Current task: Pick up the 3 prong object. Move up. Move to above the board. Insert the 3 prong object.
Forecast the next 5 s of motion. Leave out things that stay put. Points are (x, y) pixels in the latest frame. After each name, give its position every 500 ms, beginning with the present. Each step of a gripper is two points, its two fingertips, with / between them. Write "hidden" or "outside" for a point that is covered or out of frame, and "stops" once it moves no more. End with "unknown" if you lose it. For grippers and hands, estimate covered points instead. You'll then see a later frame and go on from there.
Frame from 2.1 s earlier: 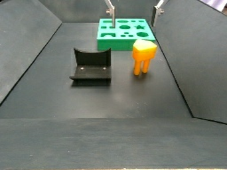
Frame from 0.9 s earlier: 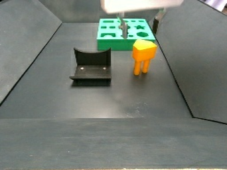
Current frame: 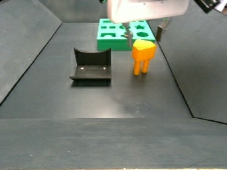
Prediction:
orange three-prong peg: (144, 56) (144, 56) (145, 55) (145, 52) (145, 49) (147, 39) (151, 25) (153, 13) (153, 3) hidden hidden
gripper: (131, 46)/(155, 41) (134, 59)/(157, 54) (140, 59)/(150, 58) (138, 58)/(149, 56) (139, 56)/(149, 54) (140, 43)/(151, 41) (144, 30)/(156, 29) (149, 7)/(163, 7) outside outside outside

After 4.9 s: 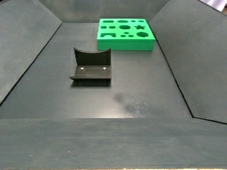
orange three-prong peg: hidden hidden hidden (124, 0) (120, 2) (120, 7) (121, 12) (124, 16) (127, 19) (128, 23) (128, 29)
gripper: outside outside outside outside outside (112, 6)/(123, 6) (115, 13)/(125, 14) (120, 19)/(130, 19) (122, 20)/(132, 20) (123, 23)/(133, 23) (123, 31)/(132, 31)

